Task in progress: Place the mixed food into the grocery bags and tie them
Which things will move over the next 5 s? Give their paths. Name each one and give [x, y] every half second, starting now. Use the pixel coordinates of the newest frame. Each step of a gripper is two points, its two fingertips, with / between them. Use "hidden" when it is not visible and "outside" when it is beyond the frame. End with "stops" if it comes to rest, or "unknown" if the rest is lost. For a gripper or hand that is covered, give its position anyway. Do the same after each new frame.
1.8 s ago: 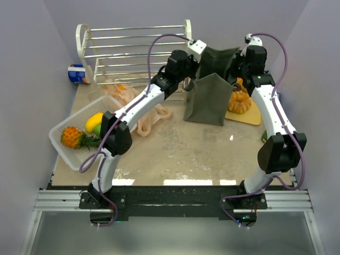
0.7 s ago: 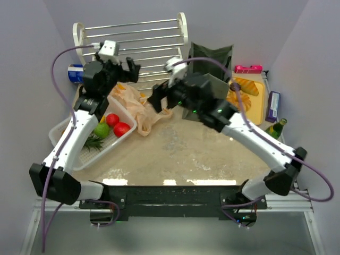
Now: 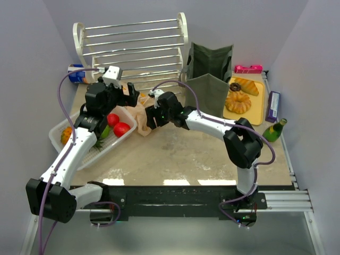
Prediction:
peach plastic bag: [138, 106] [152, 111] [164, 121] [170, 135] [169, 135] [165, 136] [163, 131] [167, 129] [166, 133] [166, 129] [166, 129]
robot's left gripper: [120, 88]/[139, 92] [124, 88]/[141, 94] [153, 102]/[165, 120] [164, 114]/[172, 134] [164, 118]/[171, 137] [165, 126]/[165, 126] [162, 117]/[162, 117] [165, 111]/[165, 111] [166, 108]/[166, 108] [167, 108]/[167, 108] [146, 94]/[146, 94]
robot's right gripper: [147, 125]/[157, 120] [149, 121]/[149, 121] [161, 110]/[161, 110] [170, 116]/[171, 116] [170, 116]/[170, 116] [170, 117]/[170, 116] [172, 117]/[183, 111] [173, 136]/[183, 130] [167, 131]/[173, 129] [161, 138]/[170, 135] [172, 139]/[188, 136]

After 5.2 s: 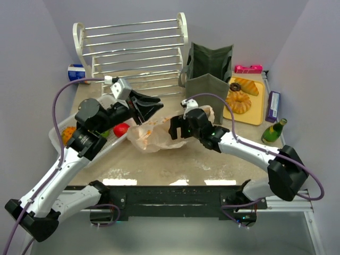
peach plastic bag: [165, 133] [164, 140] [165, 144] [164, 152] [165, 152] [164, 150] [166, 135] [168, 123] [169, 123] [168, 121] [167, 119]
robot's left gripper: [160, 98]/[163, 103] [131, 86]/[150, 101] [137, 108]/[154, 116] [141, 113]/[157, 120] [138, 113]/[154, 121] [130, 109]/[147, 119] [135, 111]/[149, 130] [139, 116]/[151, 133] [151, 125]/[153, 128] [155, 112]/[155, 112] [159, 111]/[159, 111]
robot's right gripper: [169, 131]/[185, 127] [168, 134]/[184, 128] [173, 152]/[187, 145] [169, 179]/[179, 174] [147, 190]/[155, 187] [139, 182]/[139, 182] [148, 125]/[148, 125] [149, 118]/[149, 118] [149, 118]/[149, 118] [164, 107]/[181, 103] [233, 61]/[249, 66]

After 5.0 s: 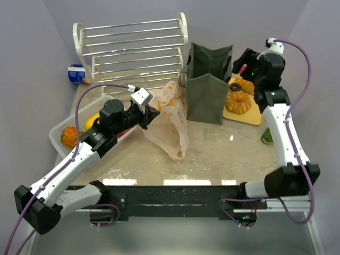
ring-shaped bread: [238, 103] [238, 103] [238, 103] [223, 103] [203, 104] [180, 111] [177, 114] [175, 117] [171, 121] [168, 125] [168, 126]
robot's right gripper: [235, 63]/[251, 68] [239, 89]/[252, 96] [239, 100]/[251, 106] [246, 102]/[249, 104] [255, 87]/[259, 89] [171, 116]/[174, 115] [158, 132]/[161, 132] [173, 112]/[177, 113] [174, 113]/[191, 116] [181, 111]/[198, 108] [247, 72]/[260, 79]

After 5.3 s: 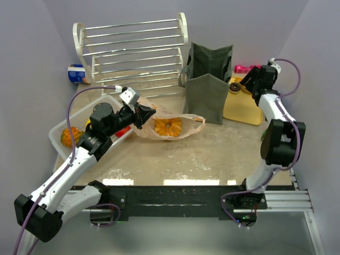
chocolate donut: [235, 87] [235, 86] [235, 85] [240, 79] [242, 75] [193, 114] [170, 127] [160, 128] [156, 132] stops
robot's right gripper: [243, 80]/[253, 87] [236, 87]/[242, 92] [236, 87]/[239, 90] [236, 88]/[236, 88] [250, 74]/[251, 75] [178, 116]/[178, 116] [177, 126]/[177, 126] [164, 126]/[165, 126] [157, 129]/[170, 124] [211, 88]/[228, 86] [242, 77]/[258, 84]

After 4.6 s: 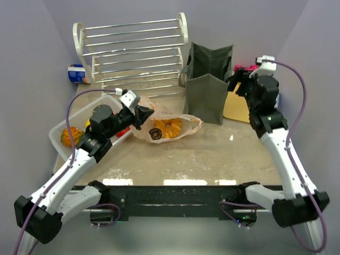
long croissant: [246, 86] [246, 86] [246, 86] [248, 83] [253, 74] [203, 78] [158, 132] [162, 127] stops
robot's right gripper: [230, 78]/[248, 80] [242, 78]/[257, 86] [243, 82]/[256, 88] [249, 85]/[249, 85] [267, 73]/[268, 73] [201, 85]/[201, 84] [164, 135]/[164, 135] [169, 127]/[170, 127] [156, 125]/[170, 122] [175, 120]/[193, 117] [186, 128]/[194, 127]

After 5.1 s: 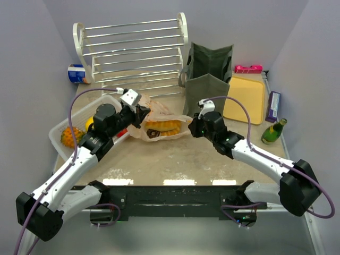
peach plastic bag: [160, 121] [172, 111] [170, 138] [169, 137] [169, 137] [168, 137] [168, 137] [168, 137] [169, 136] stops
round green fruit: hidden [101, 130] hidden [101, 130] [101, 130] [101, 130] [101, 128] [103, 104] [140, 89] [150, 106] [158, 122]
robot's left gripper: [149, 109]/[149, 109] [135, 75]/[135, 75] [146, 104]/[146, 105] [117, 76]/[137, 84] [91, 107]/[110, 104] [94, 126]/[110, 124] [94, 130]/[108, 128] [93, 101]/[106, 101] [152, 93]/[161, 103] [160, 118]/[166, 129] [152, 116]/[161, 125]
robot's right gripper: [189, 126]/[190, 126] [208, 92]/[208, 92] [199, 117]/[203, 116] [194, 115]/[213, 110] [195, 115]/[214, 110] [195, 117]/[214, 111] [194, 117]/[212, 111] [195, 118]/[213, 112] [199, 117]/[214, 114] [204, 115]/[212, 114] [206, 116]/[215, 114]

